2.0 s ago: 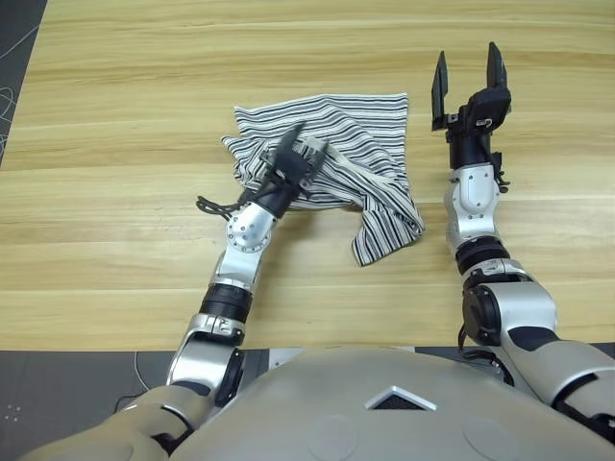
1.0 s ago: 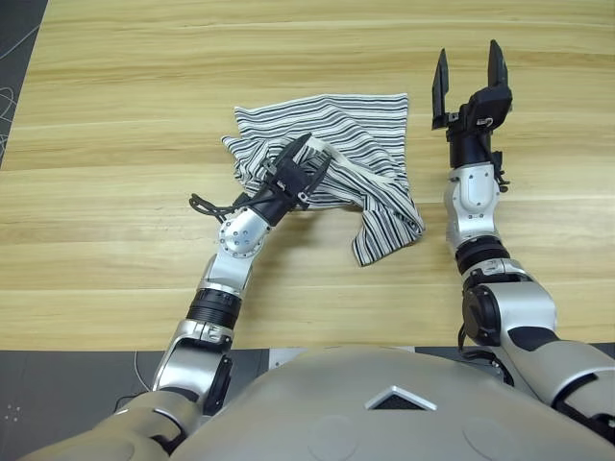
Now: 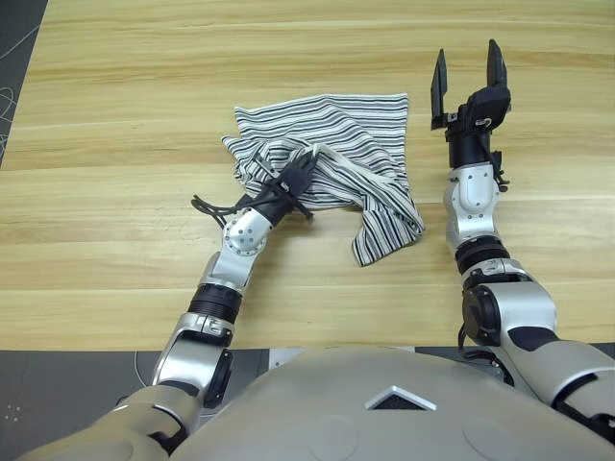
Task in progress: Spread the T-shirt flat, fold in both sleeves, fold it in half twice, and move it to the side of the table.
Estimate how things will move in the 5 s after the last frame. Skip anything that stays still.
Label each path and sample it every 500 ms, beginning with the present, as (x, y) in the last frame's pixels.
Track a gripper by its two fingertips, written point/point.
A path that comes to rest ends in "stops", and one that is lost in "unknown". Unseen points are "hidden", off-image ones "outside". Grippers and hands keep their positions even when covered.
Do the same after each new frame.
black and white striped T-shirt: (332, 163) (328, 167) (325, 170) (325, 171) (326, 171) (327, 171) (325, 179) (325, 183) (324, 206) (323, 219) (323, 220)
left gripper: (313, 150)/(318, 154) (298, 191)/(302, 195) (282, 233)/(287, 237) (278, 240)/(283, 244) (278, 239)/(283, 243) (278, 237)/(283, 242) (278, 240)/(282, 244) (276, 239)/(280, 244) (278, 298)/(280, 304) (289, 335)/(289, 342) (290, 336)/(290, 347)
right gripper: (442, 49)/(492, 38) (430, 128)/(464, 105) (418, 207)/(436, 171) (425, 215)/(436, 185) (438, 205)/(444, 185) (451, 195)/(451, 185) (394, 271)/(394, 263) (394, 316)/(386, 287) (395, 258)/(399, 214) (409, 247)/(412, 201) (416, 273)/(415, 229)

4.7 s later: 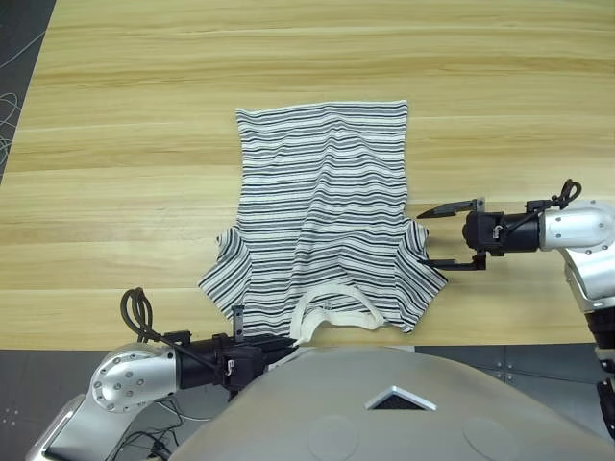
black and white striped T-shirt: (323, 220) (323, 220) (323, 220) (330, 222) (337, 222) (338, 221) (335, 223) (343, 213) (348, 207) stops
left gripper: (296, 340)/(296, 348) (285, 333)/(285, 346) (272, 289)/(276, 338) (226, 228)/(255, 280) (229, 218)/(258, 269) (224, 219)/(254, 269) (202, 196)/(234, 251) (203, 152)/(248, 211) (189, 136)/(244, 183) (154, 160)/(213, 174) (186, 216)/(231, 211)
right gripper: (417, 261)/(416, 217) (415, 280)/(414, 237) (416, 274)/(413, 232) (436, 272)/(435, 230) (455, 256)/(459, 215) (455, 268)/(457, 226) (466, 220)/(469, 175) (416, 165)/(421, 120) (419, 103)/(435, 68) (499, 29)/(543, 19) (565, 0)/(603, 0)

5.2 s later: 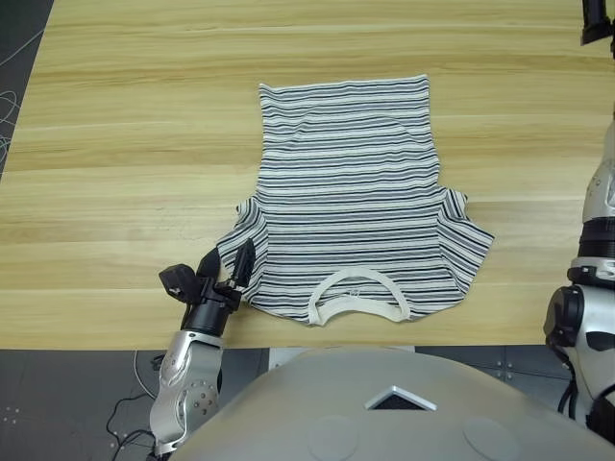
left gripper: (217, 247)/(251, 238) (220, 246)/(236, 241) (214, 241)/(220, 238) (245, 244)/(254, 247) (286, 250)/(299, 260) (328, 255)/(345, 273) (251, 209)/(279, 220) (191, 173)/(226, 179) (193, 175)/(228, 179) (201, 170)/(235, 174) (213, 173)/(248, 179)
right gripper: (588, 0)/(613, 0) (570, 0)/(613, 0) (557, 0)/(613, 0) (547, 0)/(612, 0) (537, 0)/(609, 0) (528, 0)/(605, 0) (500, 139)/(543, 125) (479, 249)/(492, 227) (480, 244)/(485, 235) (459, 240)/(460, 236) (418, 255)/(419, 244)

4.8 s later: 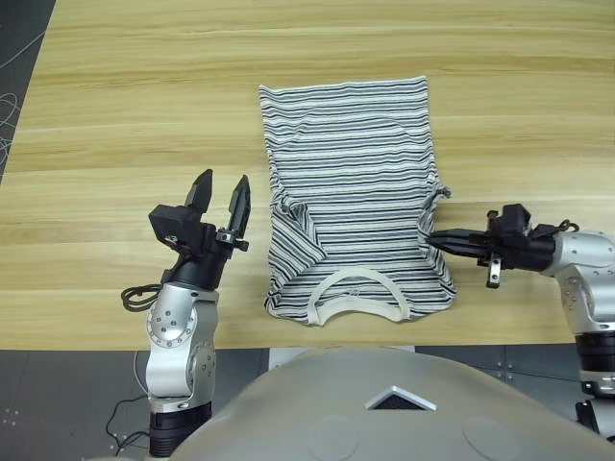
black and white striped T-shirt: (351, 200) (351, 200) (351, 200) (351, 200) (351, 200) (351, 204) (352, 215) (352, 220) (347, 202) (343, 184) (339, 175)
left gripper: (210, 169)/(245, 175) (218, 178)/(251, 184) (214, 206)/(239, 238) (265, 235)/(265, 273) (284, 253)/(278, 293) (281, 273)/(276, 306) (269, 298)/(266, 317) (259, 303)/(258, 312) (257, 230)/(258, 239) (255, 158)/(257, 166) (232, 129)/(241, 139)
right gripper: (426, 241)/(427, 236) (406, 275)/(407, 256) (444, 227)/(457, 200) (450, 279)/(448, 259) (435, 296)/(430, 277) (436, 299)/(431, 284) (447, 305)/(445, 293) (454, 296)/(454, 285) (447, 222)/(447, 212) (440, 149)/(440, 139) (426, 124)/(435, 103)

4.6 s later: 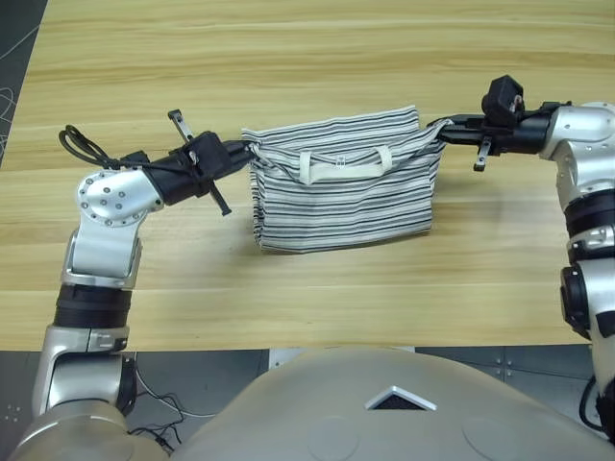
black and white striped T-shirt: (342, 181) (338, 174) (334, 167) (332, 163) (361, 146) (354, 195) (340, 221) (338, 225) stops
left gripper: (255, 143)/(257, 152) (226, 126)/(237, 136) (197, 109)/(217, 120) (156, 70)/(184, 83) (170, 114)/(196, 128) (176, 120)/(203, 134) (198, 122)/(224, 135) (215, 142)/(237, 158) (232, 161)/(251, 181) (256, 220)/(267, 239) (281, 279)/(284, 297)
right gripper: (438, 134)/(438, 124) (423, 121)/(434, 98) (409, 107)/(430, 72) (379, 142)/(377, 103) (432, 125)/(437, 85) (420, 250)/(407, 215) (368, 291)/(351, 260) (369, 255)/(367, 215) (371, 220)/(382, 169) (388, 257)/(391, 216) (404, 294)/(400, 263)

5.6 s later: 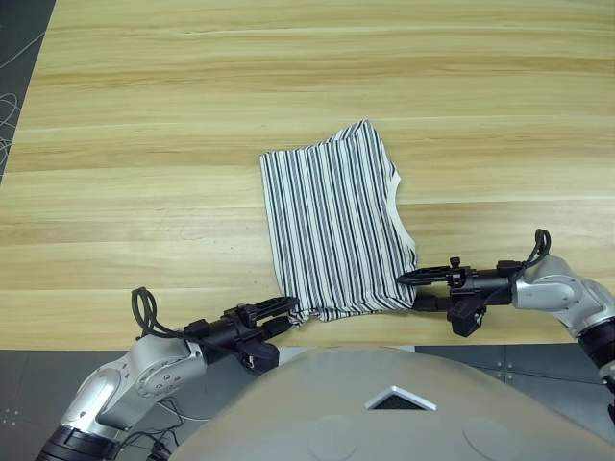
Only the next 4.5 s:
black and white striped T-shirt: (336, 229) (336, 229) (336, 223) (333, 229) (328, 213) (318, 199) (315, 198) stops
left gripper: (299, 301)/(294, 320) (297, 308)/(293, 317) (284, 296)/(283, 305) (273, 297)/(271, 305) (261, 220)/(263, 229) (223, 138)/(235, 149) (167, 98)/(187, 106) (175, 101)/(196, 109) (185, 108)/(205, 116) (188, 116)/(207, 122)
right gripper: (404, 302)/(396, 279) (404, 296)/(399, 291) (420, 279)/(416, 270) (420, 258)/(415, 250) (400, 190)/(397, 181) (387, 122)/(394, 98) (343, 167)/(344, 134) (339, 158)/(341, 124) (317, 133)/(320, 95) (287, 152)/(288, 117)

